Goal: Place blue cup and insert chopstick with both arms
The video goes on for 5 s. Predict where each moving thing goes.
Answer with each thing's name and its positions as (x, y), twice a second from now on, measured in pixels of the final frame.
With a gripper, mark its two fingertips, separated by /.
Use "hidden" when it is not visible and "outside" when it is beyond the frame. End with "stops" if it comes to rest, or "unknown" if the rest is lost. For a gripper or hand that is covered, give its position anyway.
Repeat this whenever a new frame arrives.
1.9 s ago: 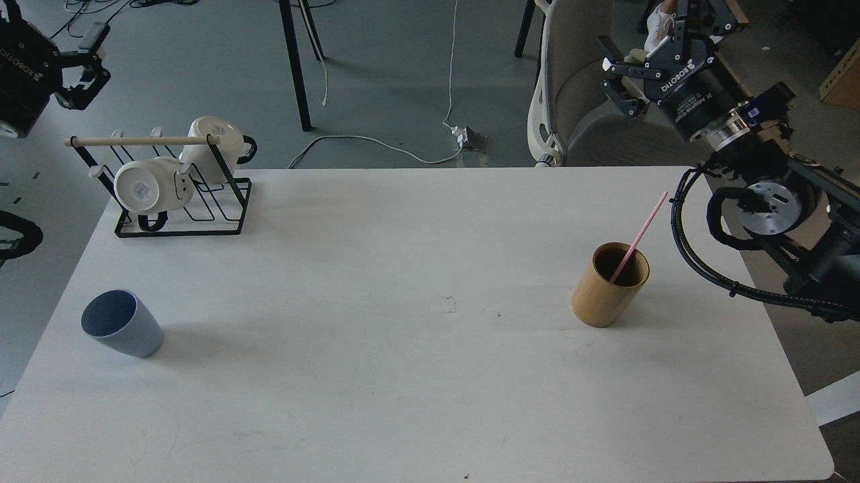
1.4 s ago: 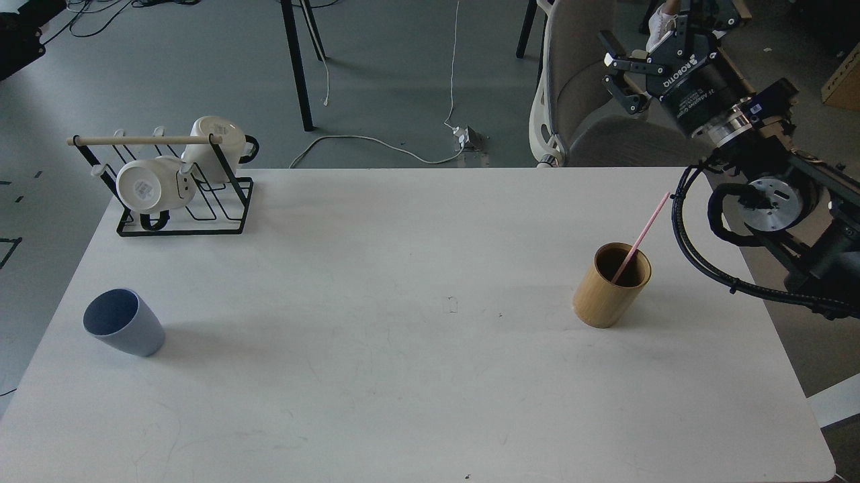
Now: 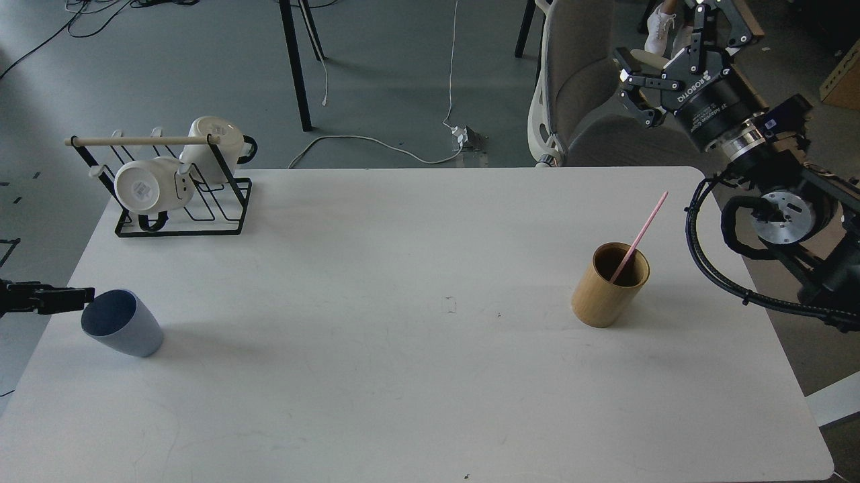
blue cup: (124, 323) (124, 323) (122, 320) (121, 314) (175, 275) (306, 247) (366, 259) (392, 283) stops
robot's left gripper: (83, 298)/(33, 292) (89, 308)/(46, 302) (90, 301)/(74, 299) (84, 305)/(83, 304) (129, 272)/(129, 272) (288, 206)/(287, 205) (369, 234)/(369, 233) (382, 259)/(382, 258) (383, 265)/(379, 259) (391, 263)/(373, 242) (384, 206)/(352, 196)
robot's right gripper: outside/(620, 46) outside/(621, 54) outside/(630, 59) (689, 2)/(633, 61) (696, 7)/(640, 65) outside/(656, 57) outside/(664, 53) outside/(664, 51) stops

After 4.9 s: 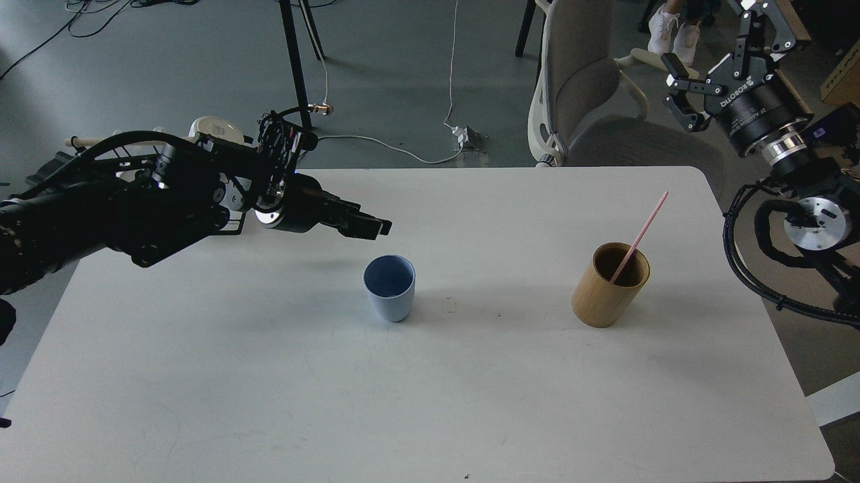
pink chopstick: (630, 252) (630, 252) (630, 252) (629, 252) (627, 251) (622, 249) (615, 245) (621, 237) (644, 206) (610, 156) (520, 139)
robot's left gripper: (385, 228)/(354, 211) (298, 53)/(294, 92) outside/(217, 39) outside/(225, 53) (183, 2)/(221, 57) (180, 4)/(218, 59) (180, 11)/(217, 64) (179, 11)/(216, 64) (175, 17)/(212, 70) (171, 27)/(207, 79) (176, 42)/(210, 93)
robot's right gripper: outside/(668, 52) outside/(750, 25) outside (669, 209)/(700, 223) (621, 218)/(650, 229) (610, 206)/(619, 209) (615, 205)/(619, 206) (623, 200)/(625, 200) (652, 166)/(653, 166) (690, 82)/(690, 83) (514, 81)/(515, 81)

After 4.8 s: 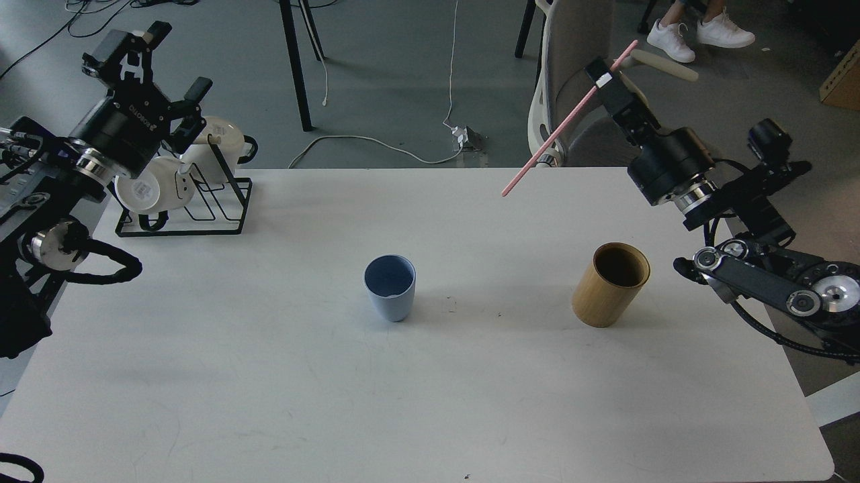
pink chopstick: (570, 118) (411, 185) (387, 190) (419, 191) (425, 199) (416, 209) (413, 227) (410, 246) (408, 257) stops
robot's right gripper: (566, 72)/(566, 72) (410, 139)/(411, 139) (384, 141)/(385, 141) (412, 143)/(413, 143) (423, 151)/(424, 151) (405, 163)/(406, 163) (403, 178)/(405, 177) (403, 188)/(422, 183) (414, 115)/(448, 124) (536, 38)/(543, 75) (612, 52)/(577, 102)

